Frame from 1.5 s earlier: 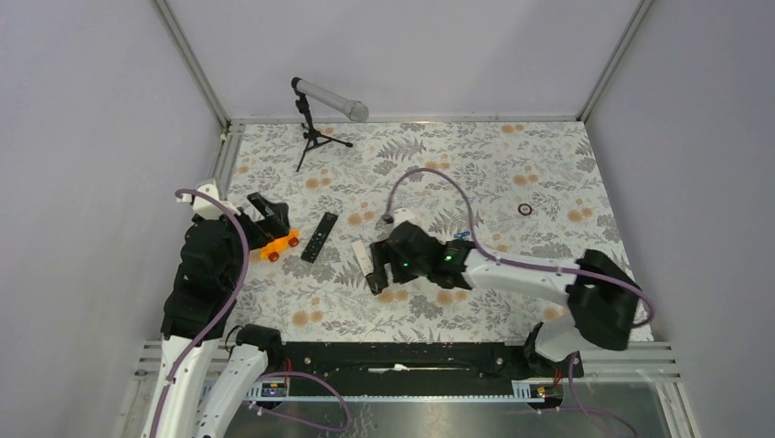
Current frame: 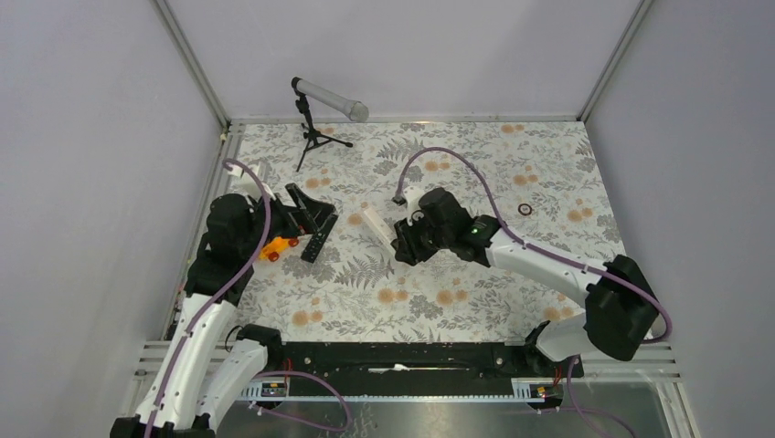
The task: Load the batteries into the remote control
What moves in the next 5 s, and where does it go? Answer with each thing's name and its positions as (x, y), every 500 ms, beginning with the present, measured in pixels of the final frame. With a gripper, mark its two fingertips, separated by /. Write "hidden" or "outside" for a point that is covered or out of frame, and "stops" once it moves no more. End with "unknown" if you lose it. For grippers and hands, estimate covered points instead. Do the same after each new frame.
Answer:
white remote control: (381, 231) (375, 229) (364, 223) (365, 222) (369, 226) (367, 238) (368, 248) (374, 237) (384, 213) (390, 192) (389, 183)
white battery cover: (381, 231) (375, 229) (364, 223) (365, 222) (369, 226) (367, 238) (368, 248) (374, 236) (384, 212) (390, 191) (389, 182)
robot's left gripper: (307, 210)/(334, 205) (345, 233)/(359, 227) (368, 227)/(373, 225) (369, 226)/(374, 227) (371, 224)/(376, 233) (370, 247)/(372, 258) (372, 251)/(373, 262) (370, 241)/(374, 266) (343, 203)/(373, 220) (353, 207)/(359, 186) (374, 193)/(361, 159)
robot's right gripper: (397, 257)/(405, 251) (384, 253)/(388, 250) (376, 247)/(376, 246) (378, 254)/(385, 249) (379, 218)/(392, 197) (380, 238)/(379, 209) (380, 245)/(376, 227) (378, 239)/(376, 228) (391, 208)/(394, 195) (403, 189)/(409, 179) (399, 183)/(406, 174)

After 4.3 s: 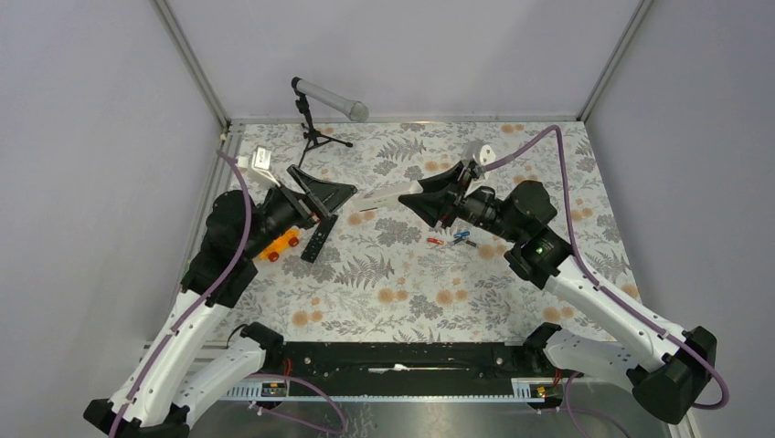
white remote control: (390, 197) (390, 182) (389, 188) (391, 197) (387, 197) (384, 195) (381, 192) (382, 185) (391, 187) (389, 197) (388, 198)
white battery cover: (390, 196) (390, 180) (389, 188) (391, 197) (387, 197) (384, 195) (381, 192) (382, 184) (391, 185) (389, 196) (388, 197)
robot's left gripper: (339, 197)/(356, 186) (368, 197)/(359, 165) (388, 185)/(382, 170) (387, 181)/(386, 174) (390, 180)/(390, 180) (389, 182)/(389, 184) (387, 184)/(388, 185) (362, 180)/(375, 205) (369, 192)/(368, 220) (367, 185)/(358, 217) (368, 187)/(360, 208)
robot's right gripper: (400, 195)/(405, 184) (400, 181)/(407, 172) (398, 189)/(404, 179) (402, 226)/(418, 200) (404, 222)/(408, 225) (407, 213)/(406, 213) (401, 207)/(400, 207) (403, 187)/(404, 190) (413, 192)/(411, 197) (411, 198)/(407, 205) (411, 198)/(407, 206)

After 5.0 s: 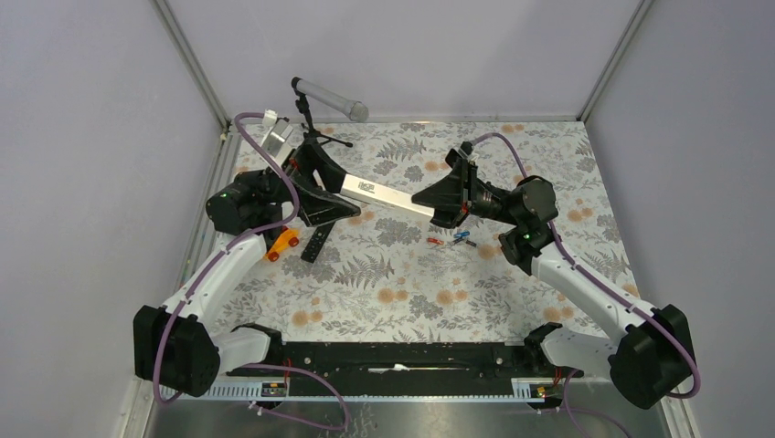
white remote control: (387, 198) (387, 202) (390, 204) (390, 203) (392, 203) (392, 202) (391, 208) (390, 208) (375, 196) (373, 201) (372, 208)
white battery cover: (387, 197) (387, 201) (390, 202) (390, 202) (392, 201) (392, 201) (391, 207) (390, 206) (375, 193) (374, 199) (373, 205)
robot's left gripper: (368, 187)/(360, 207) (379, 188)/(373, 207) (378, 194)/(373, 211) (377, 194)/(374, 205) (379, 194)/(377, 204) (377, 192)/(376, 203) (375, 197)/(374, 207) (371, 197)/(370, 206) (357, 186)/(358, 196) (357, 201)/(359, 210) (356, 202)/(358, 212)

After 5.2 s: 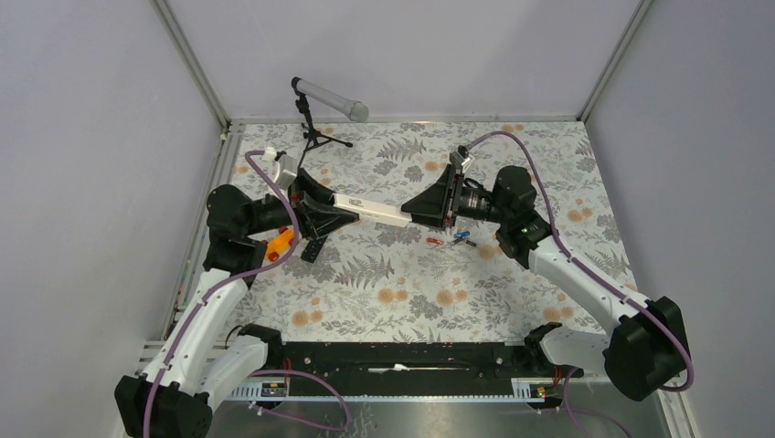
white remote control: (372, 211) (369, 213) (367, 209) (355, 210) (355, 222) (360, 226) (368, 225) (377, 223) (376, 214) (374, 194) (361, 188)
white battery cover: (373, 208) (371, 210) (371, 205) (382, 194) (402, 233) (412, 258) stops
robot's left gripper: (356, 202)/(358, 212) (354, 206)/(356, 217) (352, 206)/(355, 216) (341, 201)/(347, 209) (342, 220)/(347, 230) (347, 221)/(350, 231) (357, 211)/(358, 222) (364, 215)/(363, 228) (361, 208)/(361, 222) (352, 183)/(359, 226) (350, 192)/(348, 194)
robot's right gripper: (402, 207)/(404, 215) (404, 214)/(404, 214) (408, 205)/(408, 205) (419, 191)/(419, 191) (422, 231)/(422, 231) (435, 260)/(442, 266) (420, 240)/(433, 242) (410, 228)/(404, 232) (403, 221)/(397, 225) (399, 212)/(396, 215) (387, 200)/(386, 200)

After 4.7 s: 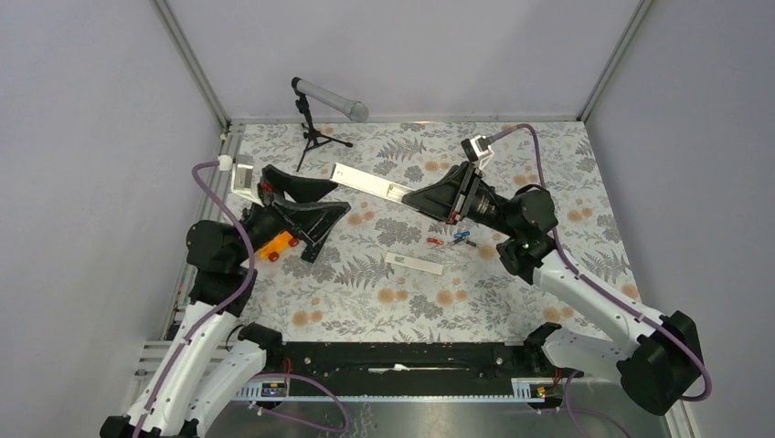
white remote control: (373, 185) (352, 190) (351, 191) (350, 194) (341, 213) (337, 222) (340, 225) (340, 223) (342, 223) stops
robot's left gripper: (338, 180)/(349, 200) (348, 190)/(342, 193) (346, 183)/(345, 182) (348, 184)/(349, 185) (338, 203)/(344, 204) (334, 213)/(340, 213) (339, 215)/(344, 215) (338, 212)/(343, 213) (338, 213)/(343, 213) (345, 214)/(349, 216) (345, 214)/(349, 216)
robot's right gripper: (402, 196)/(399, 197) (375, 206)/(376, 206) (371, 206)/(372, 206) (375, 215)/(387, 216) (412, 231)/(429, 226) (424, 248)/(443, 240) (431, 242)/(446, 230) (433, 245)/(444, 236) (436, 242)/(441, 238) (432, 241)/(442, 236) (429, 237)/(437, 232)

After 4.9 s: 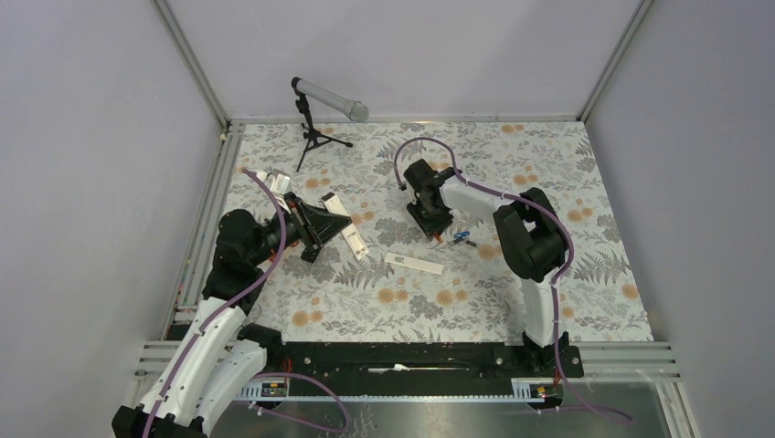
white remote control: (346, 226) (346, 226) (348, 226) (355, 219) (363, 220) stops
red battery: (437, 237) (436, 239) (435, 235) (411, 216) (373, 235) stops
robot's left gripper: (345, 214)/(349, 216) (345, 214)/(349, 217) (346, 213)/(349, 214) (354, 208)/(356, 208) (363, 209)/(364, 208) (364, 210)/(365, 209) (364, 211)/(365, 209) (365, 211)/(365, 209) (365, 211)/(365, 209) (365, 210)/(365, 208) (363, 205)/(363, 203)
robot's right gripper: (431, 239)/(438, 234) (431, 234)/(433, 232) (433, 232)/(435, 231) (407, 204)/(409, 203) (367, 223)/(369, 222) (366, 224)/(368, 222) (365, 229)/(367, 226) (364, 234)/(368, 230) (361, 229)/(371, 219) (361, 218)/(389, 208) (357, 226)/(376, 237)

